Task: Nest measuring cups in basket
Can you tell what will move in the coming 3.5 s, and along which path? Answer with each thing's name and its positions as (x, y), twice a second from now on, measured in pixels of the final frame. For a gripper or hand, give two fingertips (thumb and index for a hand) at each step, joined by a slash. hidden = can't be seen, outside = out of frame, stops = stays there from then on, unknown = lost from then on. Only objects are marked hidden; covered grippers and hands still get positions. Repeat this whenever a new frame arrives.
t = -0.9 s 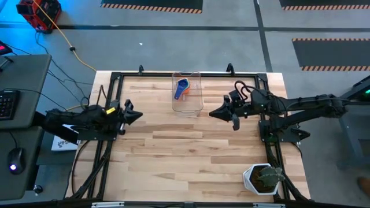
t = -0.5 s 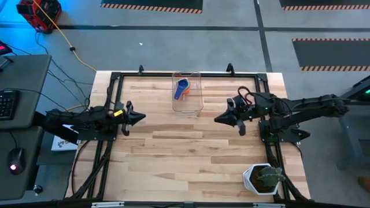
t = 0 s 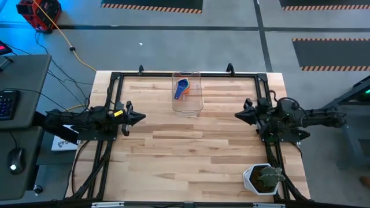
human hand: outside outside outside outside outside (1, 185)/(6, 167) (2, 175)/(12, 152) (2, 177)/(12, 154)
robot's right gripper: (235, 115)/(235, 115) (231, 118)/(231, 118) (232, 122)/(232, 122) stops

